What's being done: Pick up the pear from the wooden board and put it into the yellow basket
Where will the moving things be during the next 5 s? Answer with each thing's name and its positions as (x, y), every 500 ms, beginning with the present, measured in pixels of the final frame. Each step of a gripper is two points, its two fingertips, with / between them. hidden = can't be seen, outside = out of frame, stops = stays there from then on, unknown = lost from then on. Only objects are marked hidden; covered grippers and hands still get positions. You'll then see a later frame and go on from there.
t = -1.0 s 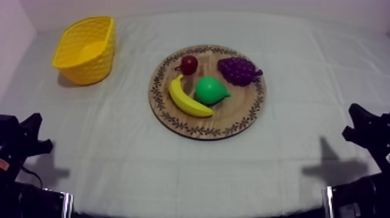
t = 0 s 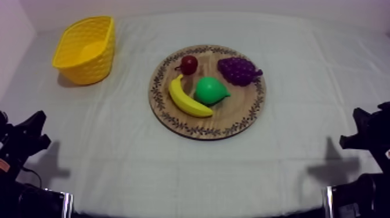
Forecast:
green toy pear: (211, 91) (211, 91) (211, 91) (211, 91) (211, 91) (211, 91) (211, 91) (211, 90) (211, 90) (192, 71) (143, 23)
robot's left gripper: (44, 116)/(44, 116) (27, 89)/(29, 89) outside outside (193, 66)/(200, 71) (179, 69)/(217, 93) (178, 74)/(213, 95) (184, 81)/(217, 102) (192, 92)/(217, 110) (192, 80)/(215, 95) (139, 25)/(167, 34)

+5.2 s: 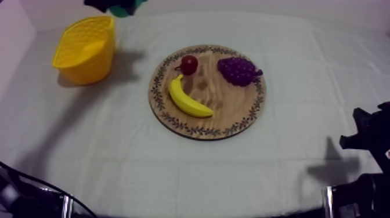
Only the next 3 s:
green toy pear: (124, 4) (81, 28) (84, 51) (81, 64) stops
robot's left gripper: (108, 18)/(135, 23) (71, 41)/(94, 39) (72, 56)/(94, 52) (72, 54)/(83, 51) (64, 57)/(65, 57) (41, 101)/(41, 101) (39, 122)/(40, 122)

